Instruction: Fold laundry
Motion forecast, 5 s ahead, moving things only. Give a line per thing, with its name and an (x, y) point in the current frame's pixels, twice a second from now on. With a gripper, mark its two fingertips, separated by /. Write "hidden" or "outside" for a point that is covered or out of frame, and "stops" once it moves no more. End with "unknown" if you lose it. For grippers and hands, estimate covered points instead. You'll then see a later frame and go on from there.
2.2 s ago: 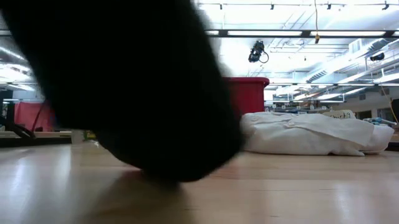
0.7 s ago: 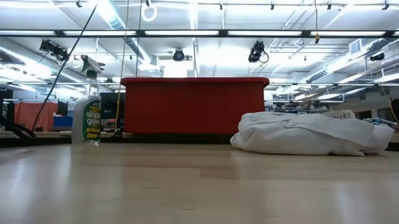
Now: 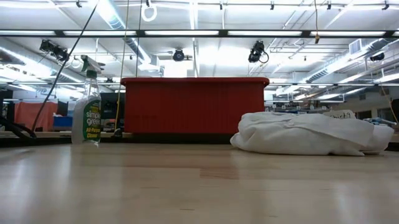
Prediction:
black shirt: hidden hidden hidden (274, 73) (129, 98) (136, 89) (118, 88) (105, 92) (85, 94) (78, 98) (80, 128)
robot's left gripper: outside outside outside outside outside outside (102, 21)/(102, 21) (94, 43)/(94, 43) (54, 37)/(51, 32) outside outside
robot's right gripper: outside outside outside outside outside outside (217, 40)/(217, 40) (228, 69)/(228, 70) (260, 46)/(257, 51) (281, 20)/(268, 45) (251, 24)/(243, 46)

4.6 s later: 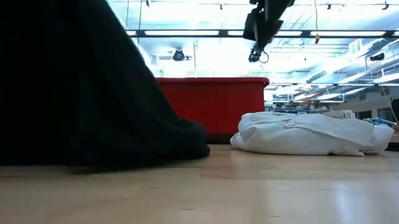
black shirt: (78, 98) (81, 136) (87, 152) (87, 152) (87, 152) (87, 152) (91, 147) (95, 140) (99, 138) (102, 137) (105, 136)
robot's left gripper: outside (5, 11)/outside (8, 68)/(2, 38) (64, 76)/(72, 68) (51, 130)/(59, 126) (56, 125)/(66, 123) (61, 141)/(71, 139) (65, 121)/(65, 121) (44, 106)/(44, 106) (58, 98)/(60, 97) (102, 68)/(108, 55)
robot's right gripper: (273, 20)/(262, 45) (250, 25)/(242, 46) (227, 30)/(221, 49) (198, 76)/(203, 89) (185, 94)/(193, 106) (174, 112)/(184, 123) (165, 126)/(172, 136) (176, 106)/(177, 106) (227, 116)/(228, 116) (216, 108)/(220, 112) (212, 72)/(216, 83)

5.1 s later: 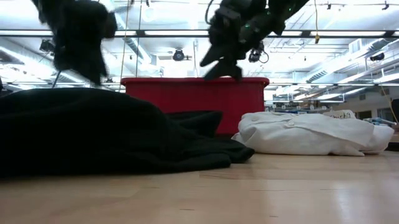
black shirt: (106, 136) (109, 137) (111, 138) (114, 140) (115, 141) (115, 141) (115, 141) (118, 143) (94, 112) (118, 109) (138, 107)
robot's left gripper: (100, 86)/(106, 77) (71, 126)/(76, 128) (97, 51)/(95, 27) (49, 126)/(36, 107) (74, 55)/(74, 54) (98, 39)/(99, 31) (79, 129)/(67, 122) (65, 149)/(58, 150) (44, 31)/(42, 29) (102, 3)/(102, 2) outside
robot's right gripper: (200, 65)/(203, 78) (193, 138)/(202, 145) (187, 64)/(193, 76) (197, 39)/(201, 54) (207, 23)/(207, 42) (207, 22)/(207, 41) (196, 4)/(196, 26) (196, 6)/(196, 27) outside/(200, 21) (250, 1)/(239, 29) (202, 25)/(199, 46)

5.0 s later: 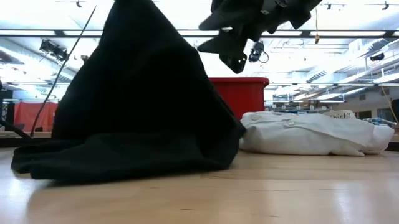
black shirt: (138, 107) (138, 104) (136, 106) (131, 125) (111, 150) (106, 154) (106, 154) (106, 154) (106, 154) (108, 136) (144, 118)
robot's left gripper: outside outside outside (126, 32)/(125, 24) (94, 41)/(69, 36) (97, 111)/(67, 122) (90, 134)/(87, 135) (73, 103)/(61, 105) (95, 127)/(56, 141) (116, 90)/(115, 90) (178, 18)/(178, 17)
robot's right gripper: (202, 25)/(199, 46) (163, 76)/(168, 90) (168, 92)/(174, 104) (243, 57)/(239, 77) (235, 36)/(233, 56) (208, 3)/(212, 28) outside outside outside outside outside

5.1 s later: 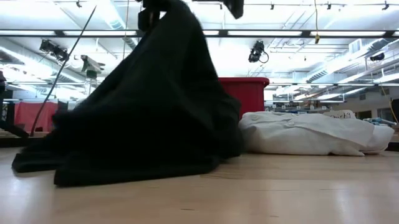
black shirt: (153, 115) (163, 113) (165, 110) (181, 112) (205, 125) (199, 139) (199, 139) (171, 118) (185, 115) (199, 112) (199, 112)
robot's left gripper: (184, 11)/(185, 11) (194, 5)/(194, 4) (195, 3)/(196, 2) outside (199, 49)/(200, 35) (174, 55)/(173, 41) (168, 115)/(166, 123) outside outside (55, 51)/(51, 45) (111, 57)/(110, 40)
robot's right gripper: outside (196, 2)/(205, 17) (186, 36)/(201, 52) outside (295, 32)/(296, 37) (294, 44)/(299, 53) (287, 33)/(291, 44) outside outside outside (254, 10)/(254, 30)

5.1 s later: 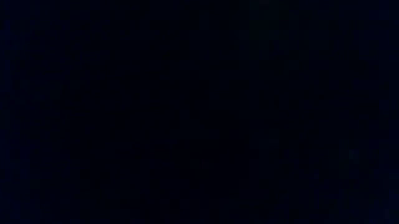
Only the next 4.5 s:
black shirt: (199, 112) (199, 112) (199, 112) (199, 112) (196, 112) (196, 112) (190, 112) (162, 134) (142, 120) (137, 117)
robot's left gripper: (124, 73)/(123, 64) (139, 130)/(140, 133) (125, 123)/(125, 123) outside outside outside outside outside outside outside
robot's right gripper: (252, 9)/(252, 28) (260, 1)/(262, 16) outside/(263, 13) outside/(217, 14) (194, 27)/(197, 40) outside outside (185, 3)/(185, 18) (210, 7)/(211, 18) (201, 34)/(206, 42)

